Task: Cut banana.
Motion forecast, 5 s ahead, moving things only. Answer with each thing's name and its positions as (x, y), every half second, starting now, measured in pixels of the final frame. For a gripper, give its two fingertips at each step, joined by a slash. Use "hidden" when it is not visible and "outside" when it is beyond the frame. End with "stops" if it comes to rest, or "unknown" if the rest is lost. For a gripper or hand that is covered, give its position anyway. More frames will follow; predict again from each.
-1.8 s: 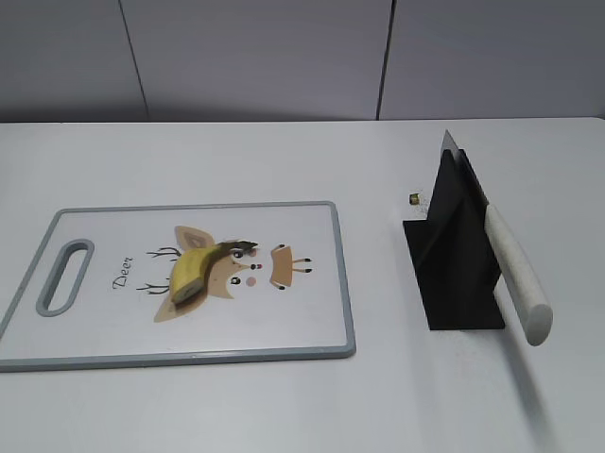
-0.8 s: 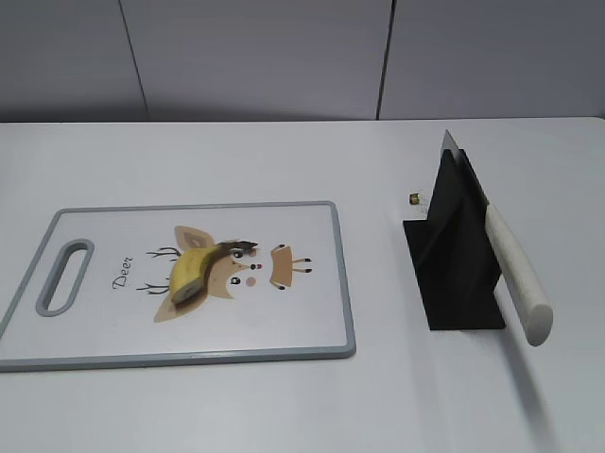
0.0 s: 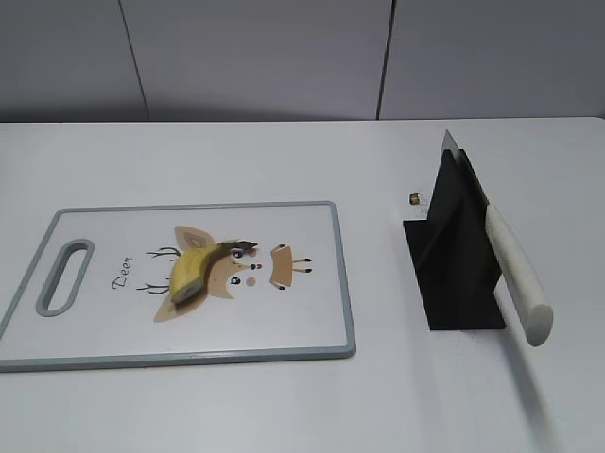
white-handled knife: (494, 233) (494, 233) (494, 233) (494, 233) (494, 233) (494, 233) (495, 233) (501, 231) (511, 221) (527, 183) (513, 120)
robot's right gripper: outside outside (573, 189)/outside (515, 234)/(585, 232) (497, 286)/(562, 282) (476, 292)/(536, 290) (493, 303)/(512, 303) (493, 302)/(512, 302) (507, 270)/(528, 270) (532, 218)/(555, 218) (540, 161)/(563, 161)

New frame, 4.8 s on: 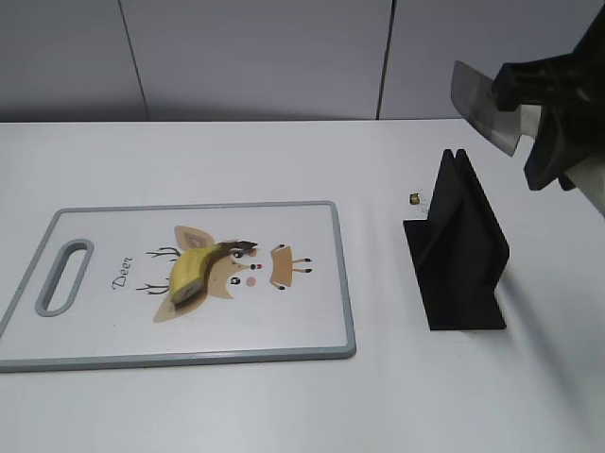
white-handled knife: (534, 142) (465, 92) (383, 112) (309, 139) (257, 176) (239, 184) (232, 180) (224, 175) (224, 197) (223, 220) (223, 237)
robot's left gripper: outside outside outside outside/(2, 98) (102, 117)/(101, 174) (115, 144)/(114, 197) (97, 157)/(101, 204) (99, 172)/(101, 194) (111, 233)/(111, 237) (113, 232)/(113, 234) (120, 251)/(120, 254)
robot's right gripper: (541, 176)/(564, 177) (516, 129)/(532, 120) (440, 135)/(447, 123) (389, 150)/(390, 138) (332, 187)/(332, 175) (318, 191)/(317, 179) (305, 189)/(304, 177) (303, 185)/(302, 174) (305, 206)/(304, 195) (298, 230)/(298, 219) (299, 245)/(299, 234)

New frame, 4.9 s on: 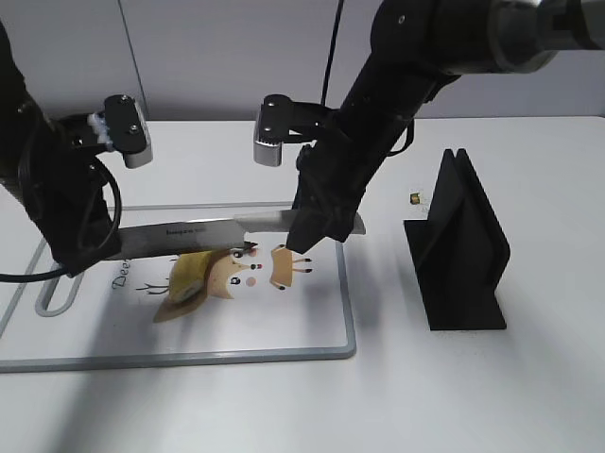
white-handled knife: (223, 234) (222, 245) (223, 254) (224, 258) (226, 261) (226, 260) (224, 237) (222, 212) (234, 184) (255, 155) (308, 130)
banana piece: (201, 267) (201, 267) (201, 267) (201, 266) (201, 266) (201, 267) (205, 275) (207, 279) stops
robot's left gripper: (119, 243)/(119, 246) (122, 259)/(122, 261) (125, 265)/(125, 267) (132, 275)/(132, 277) (138, 284)/(138, 287) (134, 274)/(134, 276) (119, 243)/(120, 246) (110, 228)/(111, 230) (90, 177)/(94, 192) (43, 108)/(70, 174) outside
robot's right gripper: (299, 244)/(299, 233) (299, 253)/(299, 241) (301, 266)/(301, 254) (303, 269)/(303, 258) (304, 278)/(305, 266) (304, 273)/(304, 261) (303, 242)/(303, 230) (304, 225)/(304, 212) (308, 190)/(308, 177) (328, 163)/(329, 151) (362, 137)/(368, 128)

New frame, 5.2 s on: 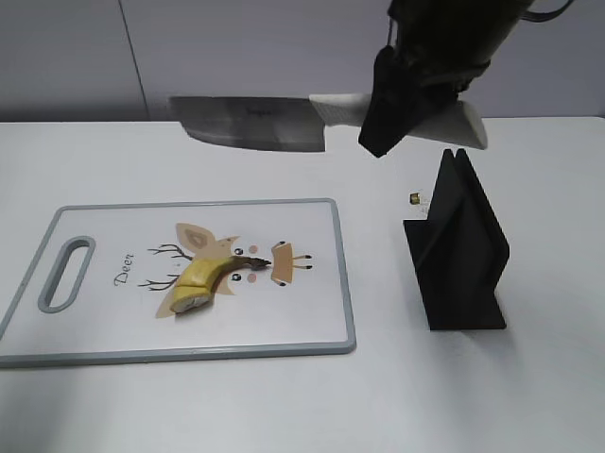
white-handled knife: (327, 122) (410, 106) (486, 117) (527, 147) (515, 167) (504, 176) (500, 183) (496, 189) (493, 200) (491, 211) (489, 221)
robot's right gripper: (375, 142)/(383, 134) (412, 132)/(429, 130) (505, 147)/(526, 147) (536, 179)/(557, 180) (511, 198)/(531, 199) (492, 208)/(511, 208) (503, 189)/(523, 189) (495, 209)/(514, 208) (492, 236)/(511, 236) (468, 238)/(538, 236) (497, 202)/(575, 189)

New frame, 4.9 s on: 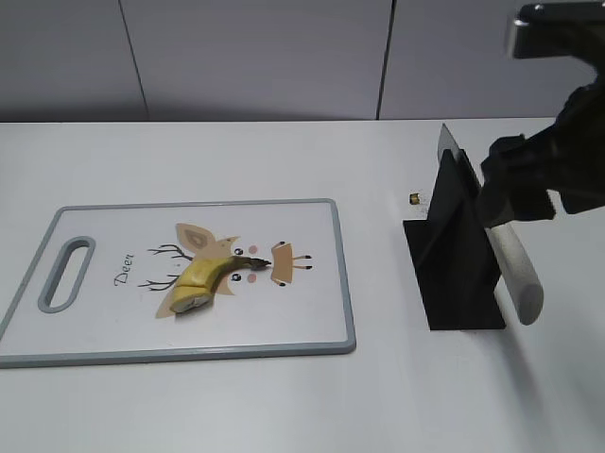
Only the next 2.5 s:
robot's right gripper: (488, 211)/(566, 200) outside outside outside stops

